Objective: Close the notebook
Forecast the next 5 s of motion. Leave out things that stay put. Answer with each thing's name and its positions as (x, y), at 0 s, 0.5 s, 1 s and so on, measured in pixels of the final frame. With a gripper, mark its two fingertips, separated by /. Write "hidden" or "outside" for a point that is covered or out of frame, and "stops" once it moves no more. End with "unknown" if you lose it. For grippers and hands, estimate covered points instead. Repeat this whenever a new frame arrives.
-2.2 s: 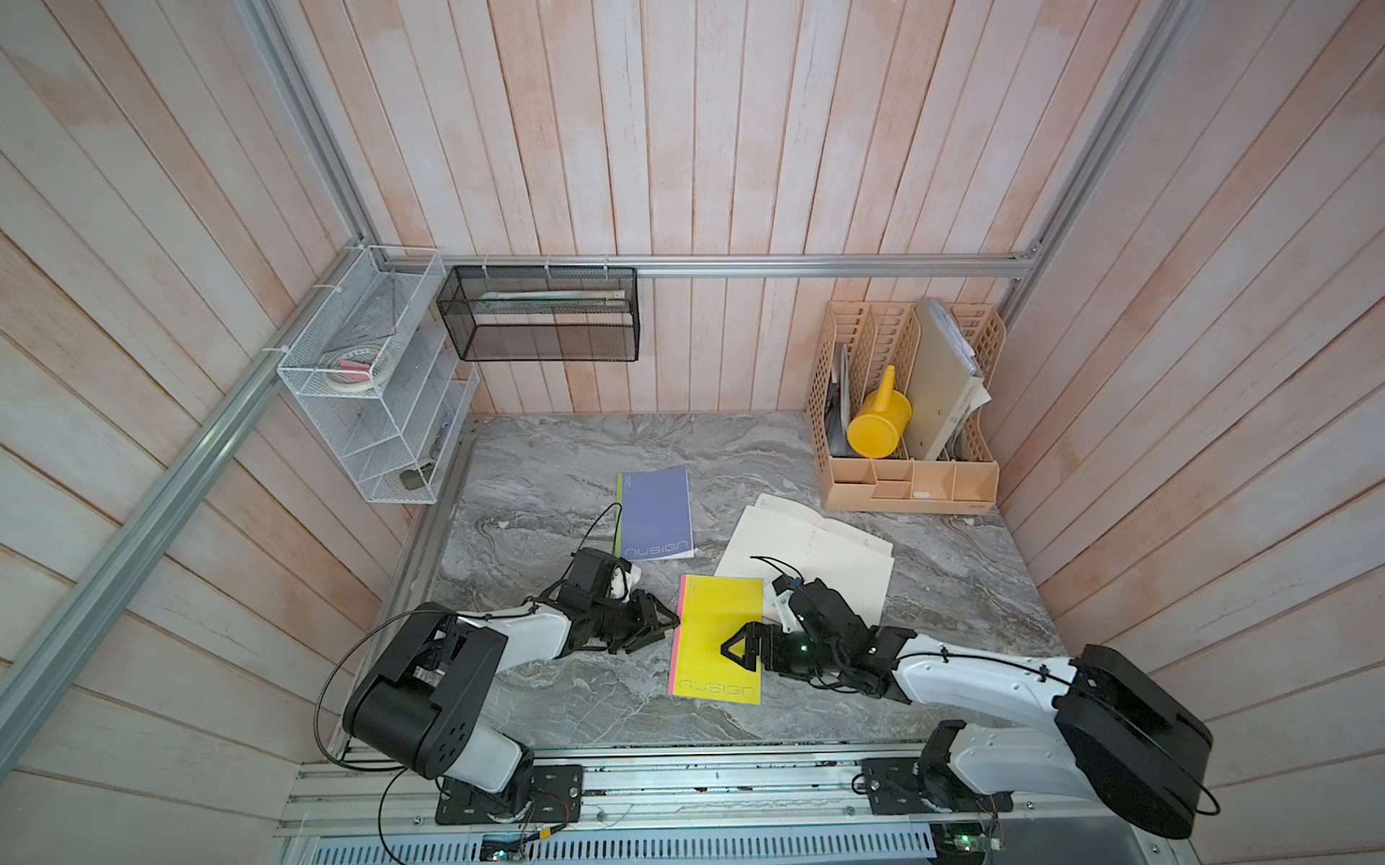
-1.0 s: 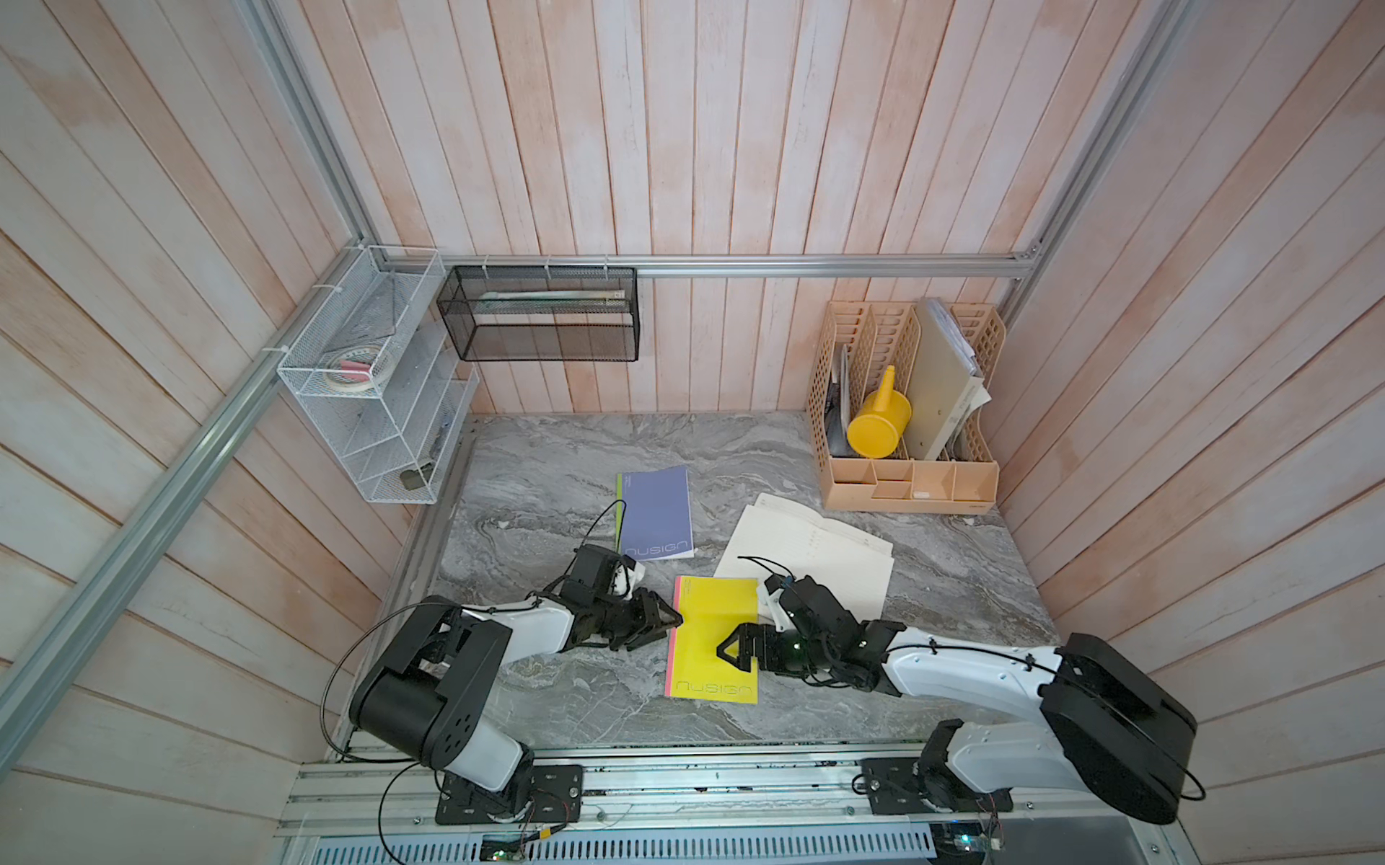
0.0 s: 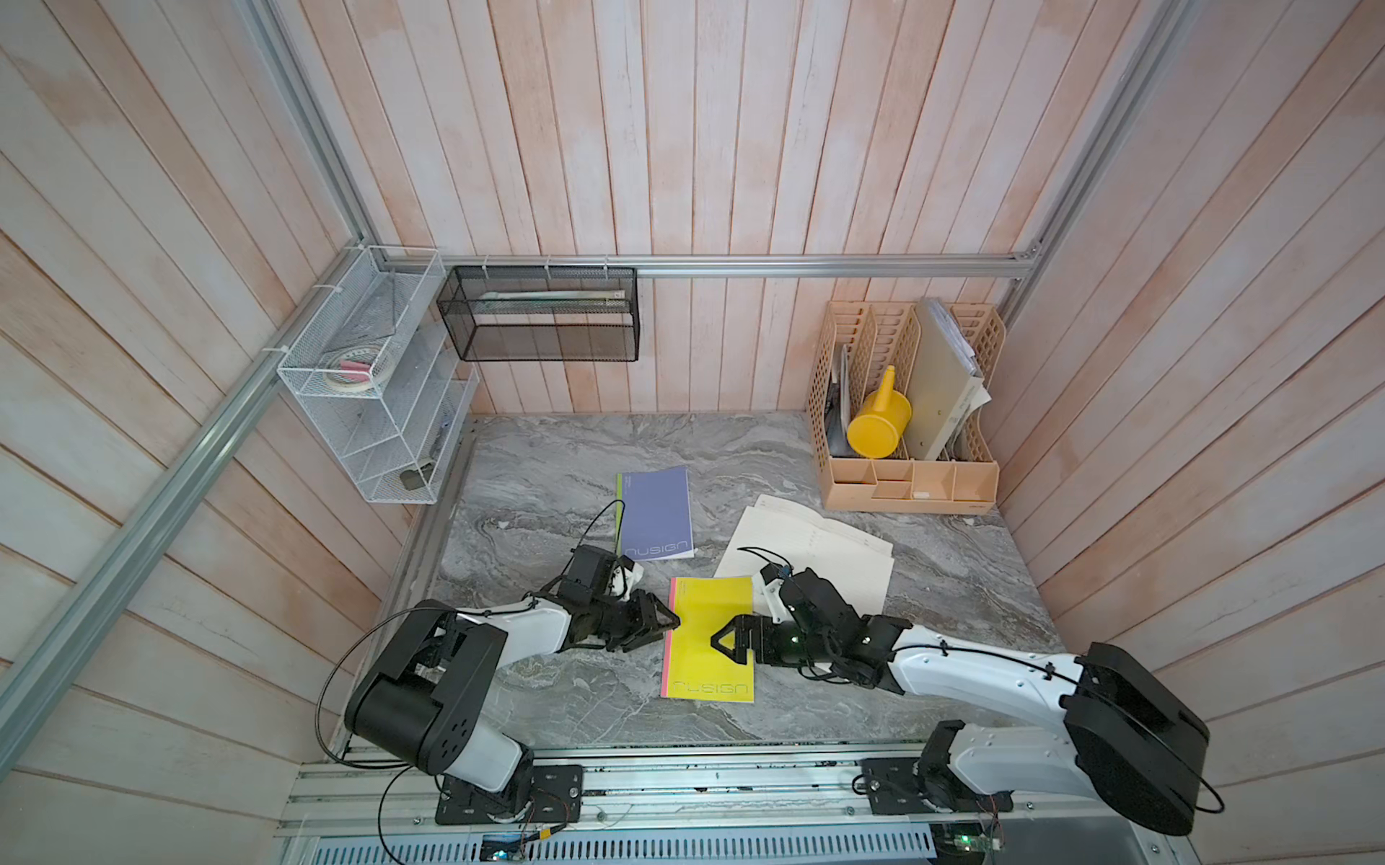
yellow notebook with pink spine: (708, 638) (708, 640) (709, 639) (712, 640) (712, 640) (719, 644) (725, 648) (732, 651) stops
robot's left gripper: (662, 634)/(678, 623) (661, 634)/(677, 623) (669, 629)/(682, 619) (659, 623)/(675, 614) (663, 618)/(679, 609) (674, 620)/(687, 612) (679, 632)/(687, 625) (681, 639)/(687, 631) (693, 629)/(694, 629) (690, 636)/(690, 636) (677, 626)/(677, 626)

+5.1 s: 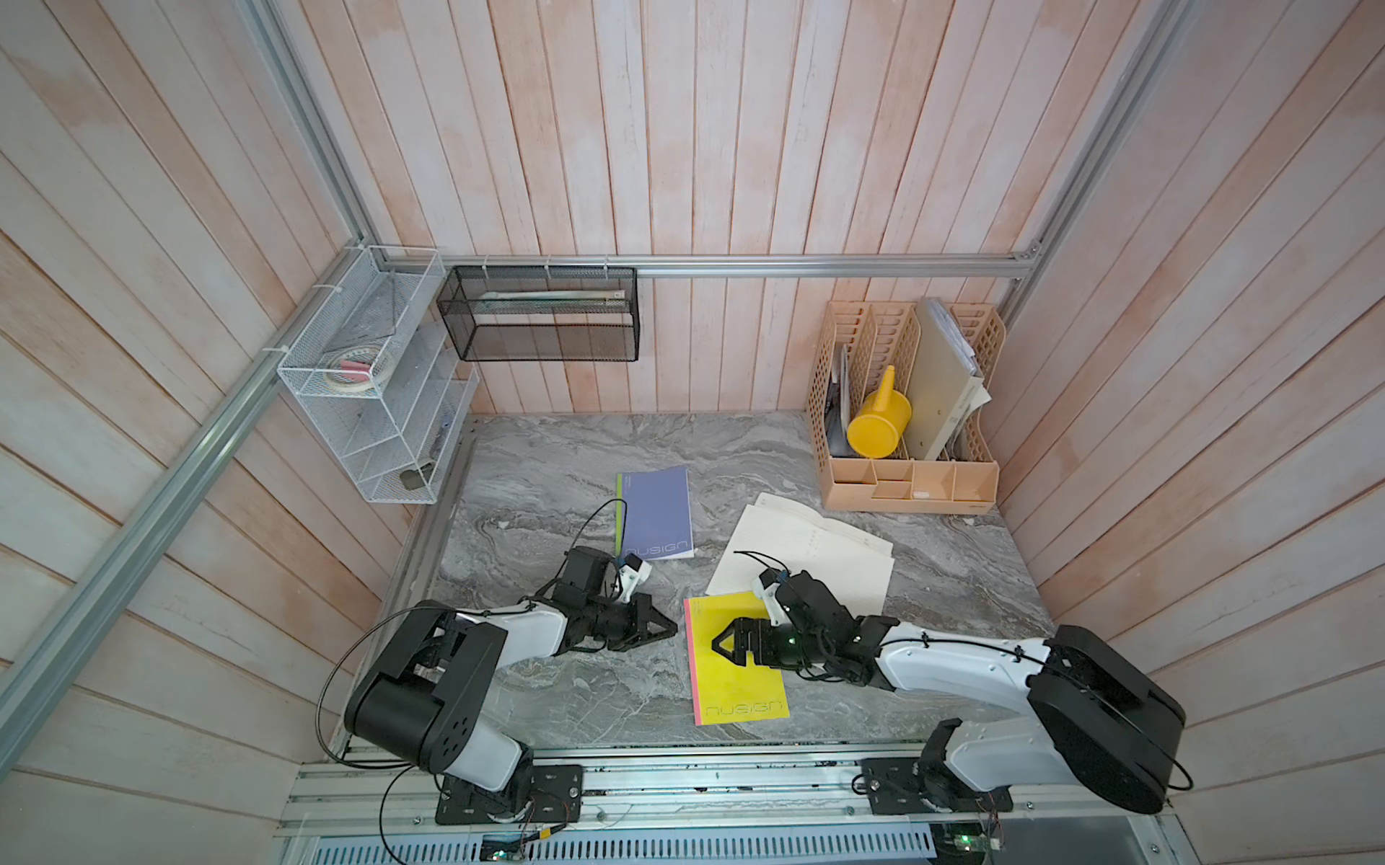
yellow notebook with pink spine: (736, 657) (736, 657) (736, 657) (739, 657) (741, 653) (736, 652) (720, 637) (692, 582) (668, 509) (657, 475) (656, 488)
robot's left gripper: (676, 630)/(676, 630) (674, 643)/(680, 639) (682, 655)/(696, 645) (692, 650)/(701, 642) (698, 638)/(702, 632) (703, 634)/(704, 633) (692, 641)/(693, 641) (664, 568)/(666, 567) (643, 487)/(644, 487) (626, 452)/(627, 451) (631, 475)/(632, 474)
robot's right gripper: (714, 644)/(751, 649) (731, 651)/(772, 657) (731, 653)/(772, 658) (727, 648)/(765, 653) (722, 645)/(757, 650) (719, 644)/(754, 650) (722, 641)/(760, 646) (705, 582)/(744, 583) (718, 552)/(756, 554) (731, 555)/(768, 557) (731, 555)/(768, 558)

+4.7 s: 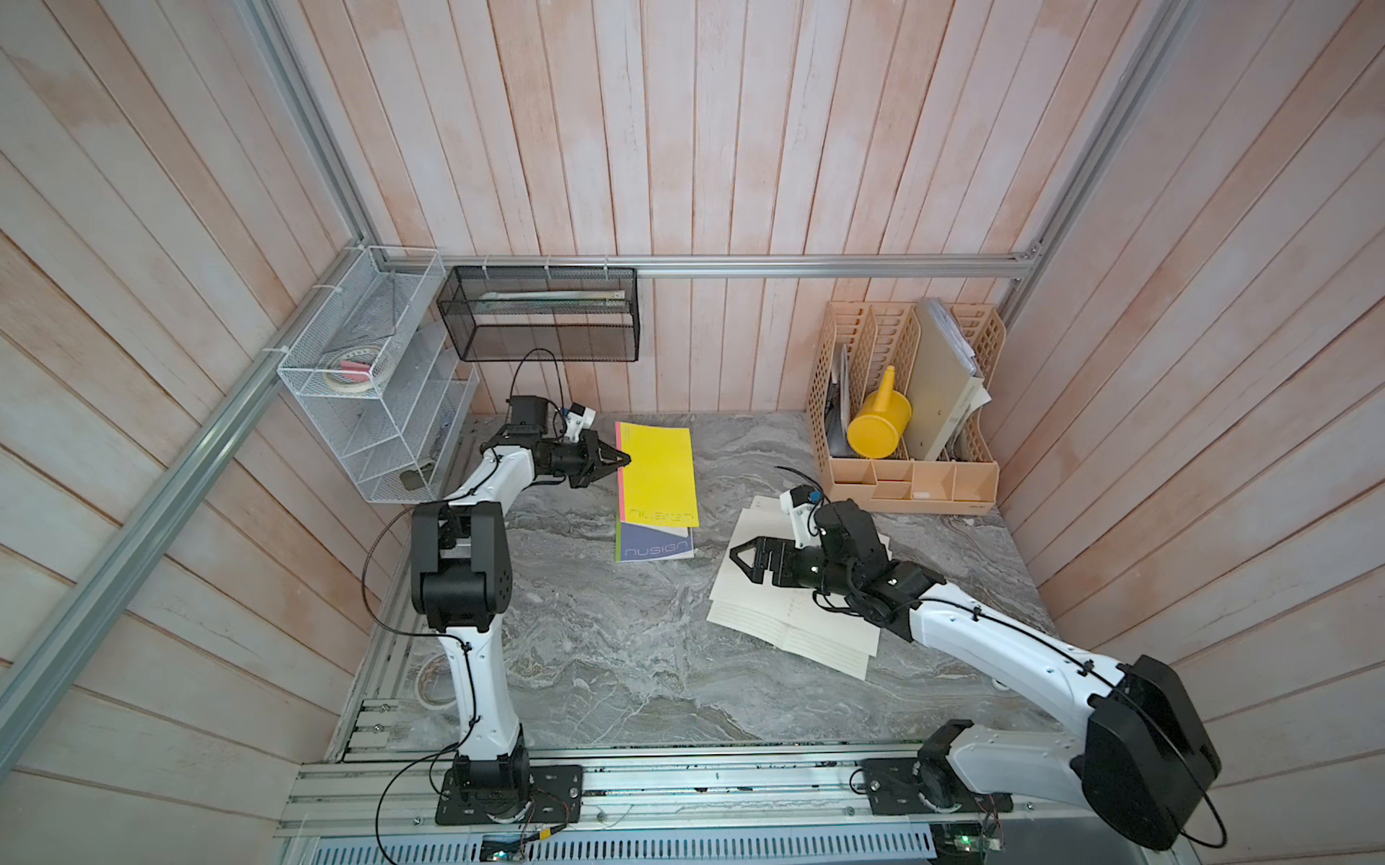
yellow notebook with pink spine: (656, 474) (656, 497) (655, 502) stops
robot's left gripper: (629, 460)/(629, 459) (632, 482)/(632, 481) (631, 489)/(632, 488) (630, 495)/(631, 494) (629, 497)/(630, 495) (626, 499)/(631, 493) (616, 507)/(627, 497) (600, 497)/(617, 489) (675, 584)/(687, 573) (699, 613)/(708, 599) (717, 595)/(727, 581)
robot's right gripper: (731, 553)/(768, 556) (731, 556)/(767, 560) (731, 562)/(768, 565) (733, 567)/(769, 571) (733, 570)/(769, 574) (735, 575)/(771, 580) (734, 574)/(769, 578) (743, 572)/(778, 577) (807, 564)/(841, 578) (817, 583)/(850, 600) (818, 600)/(853, 620)

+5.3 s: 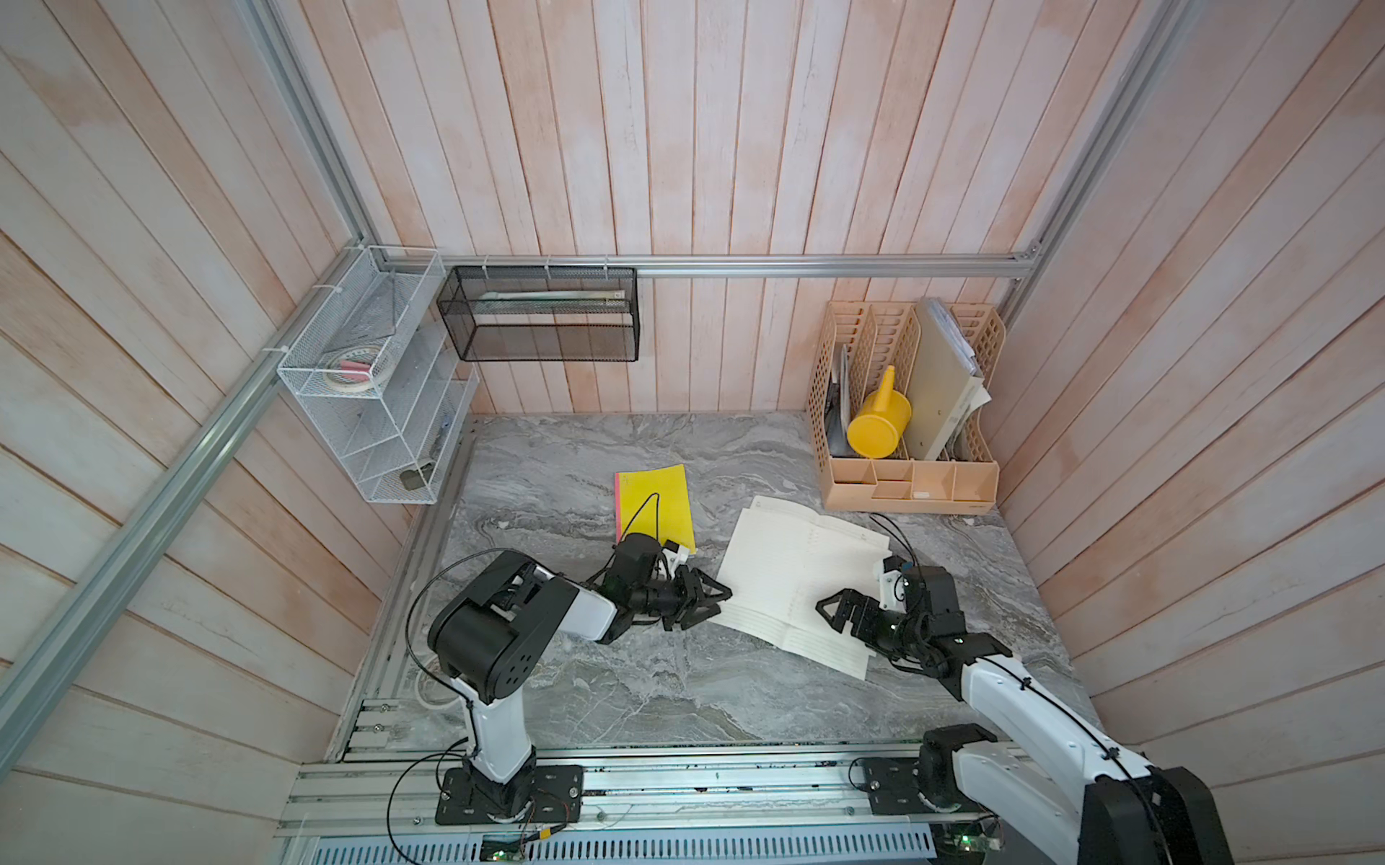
yellow notebook with white pages: (799, 573) (799, 573) (801, 573) (806, 571) (809, 570) (811, 569) (811, 569) (778, 577) (717, 590) (695, 600) (707, 611)
robot's left gripper: (721, 608)/(731, 594) (721, 604)/(731, 590) (726, 607)/(734, 591) (731, 601)/(736, 585) (732, 594)/(737, 578) (739, 588)/(746, 573) (749, 580)/(750, 580) (727, 565)/(727, 565) (645, 588)/(645, 588) (627, 608)/(627, 607) (650, 611)/(658, 609)
robot's right gripper: (818, 604)/(853, 623) (817, 605)/(852, 625) (817, 609)/(851, 629) (816, 610)/(849, 629) (815, 613)/(848, 632) (815, 613)/(847, 632) (815, 614)/(847, 634) (806, 605)/(841, 622) (748, 599)/(782, 609) (717, 604)/(750, 613) (714, 615)/(746, 625)

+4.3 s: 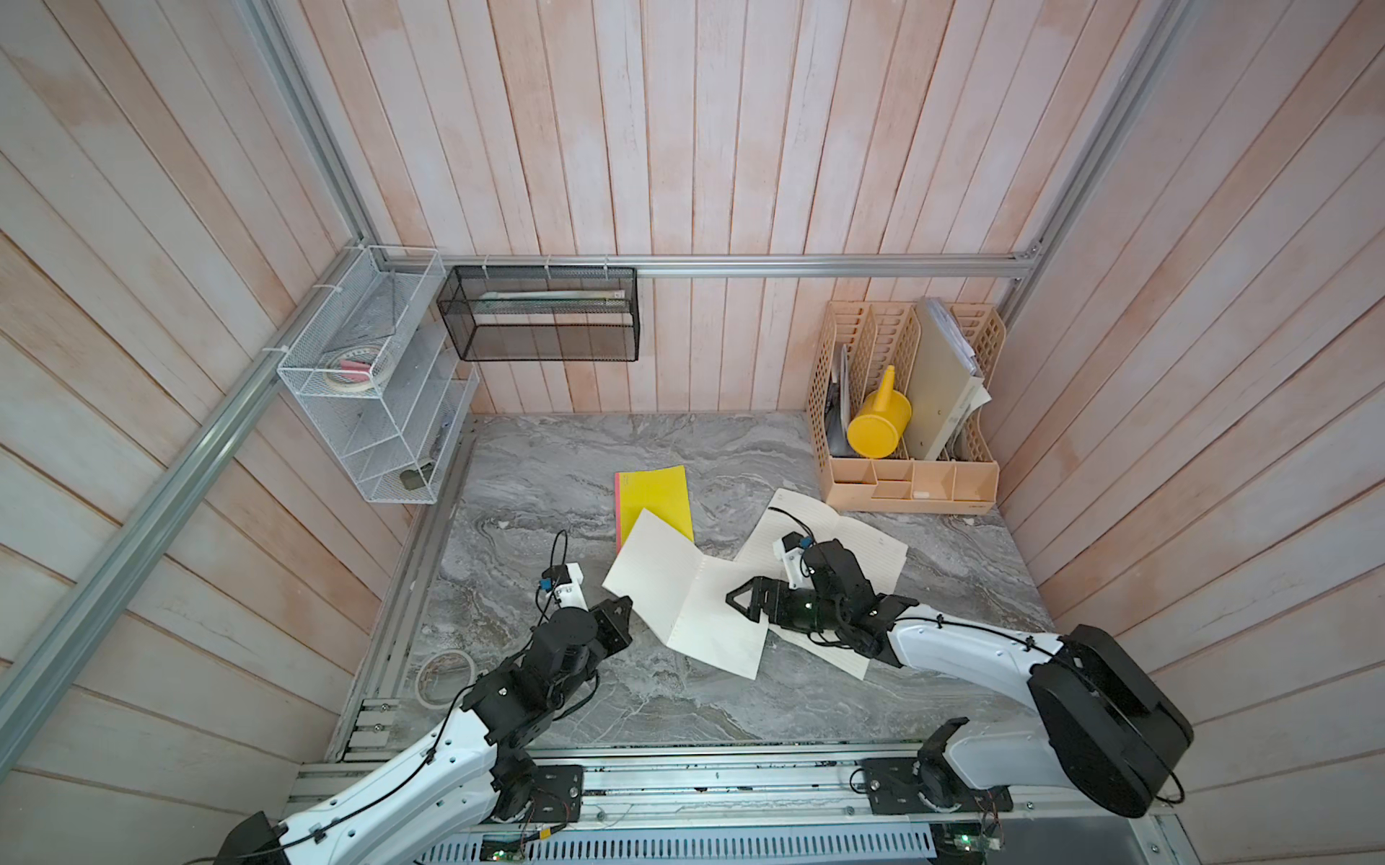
yellow notebook with white pages: (690, 595) (701, 606) (713, 617) (714, 621) (709, 620) stops
robot's left gripper: (629, 602)/(629, 602) (637, 608)/(637, 608) (662, 615)/(677, 613) (665, 588)/(683, 585) (682, 582)/(694, 574) (693, 603)/(703, 596) (691, 611)/(702, 604) (667, 592)/(678, 584) stops
robot's right gripper: (727, 598)/(760, 607) (714, 615)/(747, 625) (712, 615)/(743, 624) (711, 616)/(742, 625) (712, 615)/(745, 623) (712, 598)/(748, 604) (703, 589)/(738, 594) (695, 614)/(728, 620) (692, 620)/(724, 627) stops

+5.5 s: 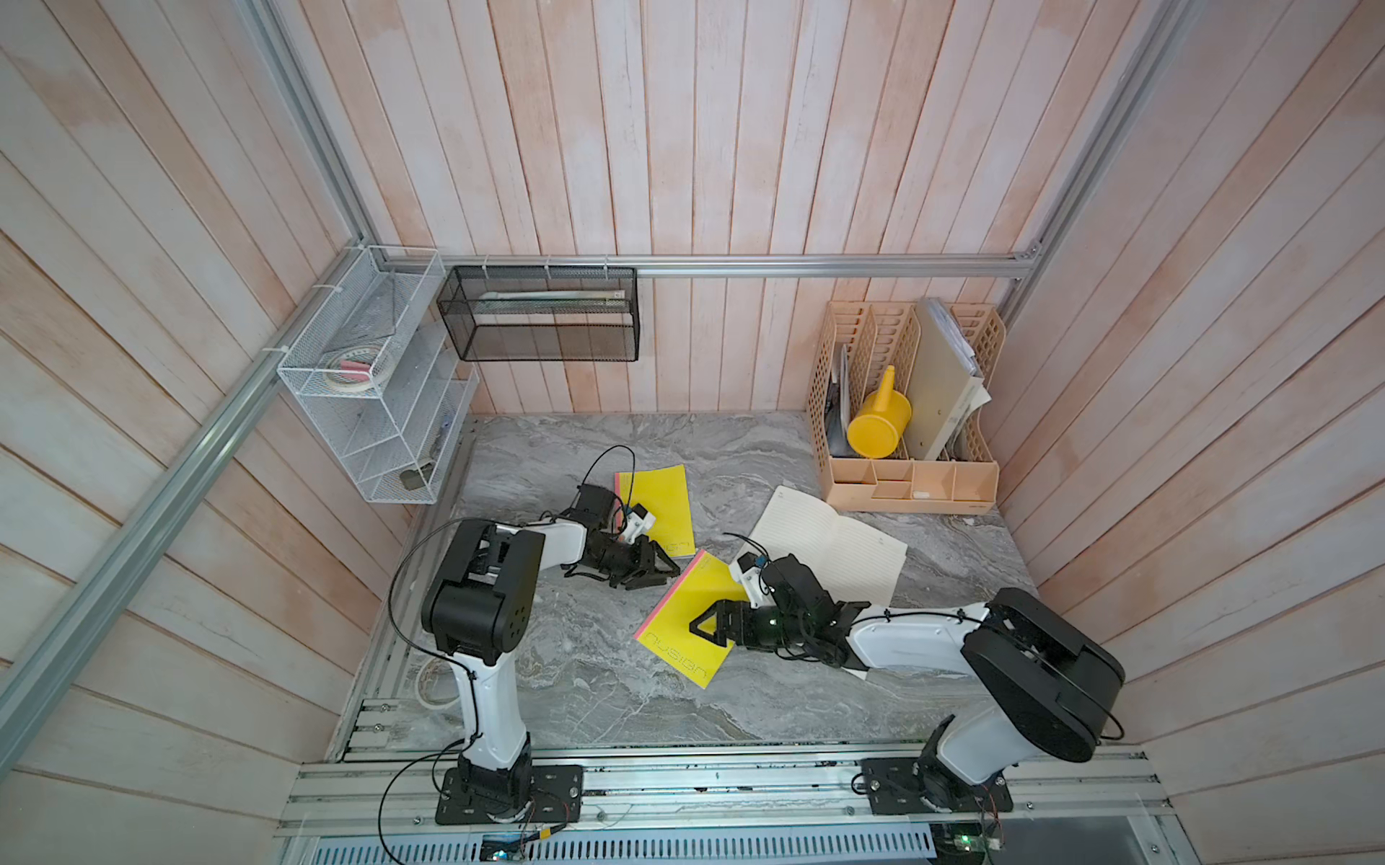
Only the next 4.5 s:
yellow notebook with white pages: (701, 618) (699, 621) (699, 631) (712, 638) (718, 640) stops
robot's left gripper: (667, 581)/(679, 574) (676, 586)/(683, 582) (673, 596)/(681, 592) (675, 600)/(686, 595) (678, 607)/(689, 601) (683, 619)/(694, 613) (683, 619)/(694, 613) (683, 619)/(694, 613) (682, 620)/(694, 614) (694, 630)/(704, 624)
robot's right gripper: (691, 628)/(723, 634) (686, 631)/(715, 636) (684, 638)/(713, 643) (700, 640)/(734, 646) (721, 638)/(760, 645) (734, 640)/(775, 648) (728, 620)/(765, 628) (735, 648)/(774, 657) (726, 642)/(764, 651) (717, 637)/(753, 645)

